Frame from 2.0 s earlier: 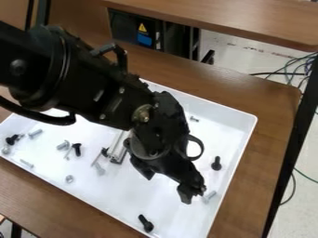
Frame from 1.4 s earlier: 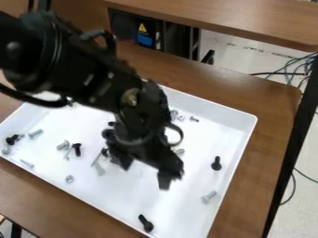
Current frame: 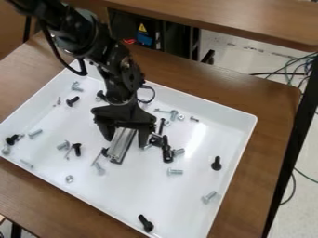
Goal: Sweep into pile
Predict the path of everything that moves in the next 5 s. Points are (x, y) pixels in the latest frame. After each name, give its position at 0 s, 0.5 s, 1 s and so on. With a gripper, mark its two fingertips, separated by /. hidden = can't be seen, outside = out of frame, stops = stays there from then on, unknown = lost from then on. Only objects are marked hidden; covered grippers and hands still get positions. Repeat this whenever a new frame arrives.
aluminum extrusion bar: (126, 136) (124, 135) (96, 133) (61, 131) (43, 124) (53, 111) (80, 104) (126, 112) (173, 140) (171, 151) (106, 121)
black countersunk screw: (73, 101) (73, 101) (73, 101) (73, 101) (73, 101) hidden (101, 92) (151, 105) (201, 129) (226, 141) (226, 141)
black round-head screw: (102, 96) (102, 96) (102, 96) (102, 96) (102, 96) (102, 96) (102, 96) hidden hidden hidden (184, 142)
short black screw: (106, 152) (107, 151) (110, 153) (114, 156) (113, 156) (107, 154) (105, 146) (109, 141) (115, 167) (108, 170) (108, 170)
short black screw: hidden hidden hidden hidden (114, 124) (114, 124) (115, 124) (125, 129) (171, 160) (185, 191) (185, 191)
black socket bolt: hidden hidden hidden hidden (147, 123) (147, 123) (147, 123) (147, 123) hidden (202, 178) (202, 178)
long thin black screw: (161, 126) (161, 126) (161, 126) (161, 126) (161, 126) (161, 126) (161, 126) (161, 126) hidden (209, 166) (209, 166)
black T-nut: (156, 141) (156, 141) (156, 141) (156, 141) (156, 141) (156, 141) (156, 141) (159, 146) (175, 172) (180, 200) (180, 200)
black T-nut: (168, 156) (168, 156) (168, 156) (168, 156) (168, 156) (168, 156) (168, 156) (172, 159) (194, 174) (198, 197) (198, 197)
silver hex bolt: (175, 172) (175, 172) (175, 172) (175, 172) (175, 172) (175, 172) (175, 172) (176, 174) (179, 187) (180, 210) (180, 210)
black robot gripper: (109, 141)/(142, 147) (113, 142)/(134, 146) (86, 142)/(105, 144) (51, 140)/(70, 141) (33, 134)/(52, 135) (42, 118)/(59, 123) (67, 107)/(81, 117) (112, 116)/(127, 126) (158, 145)/(173, 157) (155, 156)/(171, 169) (90, 126)/(108, 137)

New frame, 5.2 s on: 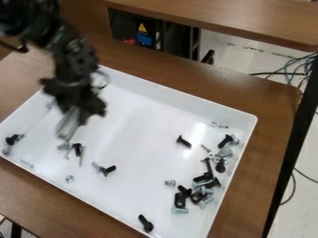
aluminum extrusion bar: (80, 108) (26, 129) (39, 136) (87, 152) (157, 178) (151, 172) (93, 147) (55, 151) (52, 136) (60, 119) (69, 105)
black round-head screw: (184, 142) (193, 135) (195, 135) (195, 135) (195, 135) hidden (195, 135) stops
short black screw: (108, 170) (108, 170) (108, 170) (113, 175) (155, 209) (179, 230) stops
short black screw: (185, 191) (185, 191) (185, 191) (185, 191) (185, 191) hidden (192, 206) stops
black T-nut: (180, 200) (180, 200) (180, 200) (180, 200) (180, 200) hidden (196, 221) stops
black T-nut: (198, 197) (198, 197) (198, 197) (198, 197) (198, 197) hidden (212, 200) stops
short black screw: (77, 149) (77, 149) (77, 149) hidden hidden hidden (199, 199) stops
silver hex bolt: (180, 210) (180, 210) (180, 210) (180, 210) (187, 220) (192, 231) stops
silver hex bolt: (97, 167) (97, 167) (97, 167) (97, 167) hidden (182, 218) (179, 218) stops
silver round-head screw: (63, 146) (63, 146) (63, 146) hidden hidden hidden (173, 189) (166, 208) (164, 212) (162, 208) (161, 204)
silver hex nut: (70, 179) (70, 179) (70, 179) (78, 182) (100, 193) stops
black robot gripper: (65, 114)/(82, 124) (9, 133)/(27, 143) (24, 139)/(42, 149) (72, 155)/(91, 166) (142, 183)/(160, 195) (136, 178)/(156, 186) (82, 156)/(102, 156) (46, 163)/(67, 158) (43, 148)/(63, 143) (51, 130)/(70, 127) (60, 114)/(78, 114)

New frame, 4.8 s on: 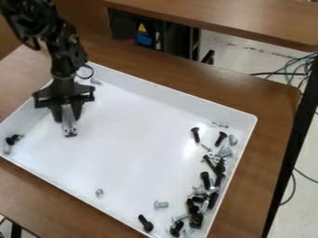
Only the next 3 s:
aluminum extrusion bar: (67, 110) (73, 97) (95, 100) (147, 122) (199, 151) (154, 147) (89, 136)
black countersunk screw: (221, 139) (221, 139) (221, 139) (222, 140) (227, 147) stops
black round-head screw: (195, 135) (195, 135) (195, 135) (195, 135) hidden (212, 152) (212, 152)
black socket bolt: (205, 180) (205, 180) (205, 180) (205, 180) (205, 180) (200, 185) (199, 186)
long thin black screw: (210, 163) (210, 163) (210, 163) (210, 165) (212, 170) (199, 172) (198, 175)
silver round-head screw: (161, 205) (161, 203) (162, 207) (163, 211) stops
black robot gripper: (58, 122)/(77, 120) (64, 103)/(80, 106) (85, 105)/(100, 114) (134, 127)/(147, 137) (183, 157)/(196, 170) (140, 151)/(157, 163) (77, 138)/(96, 148)

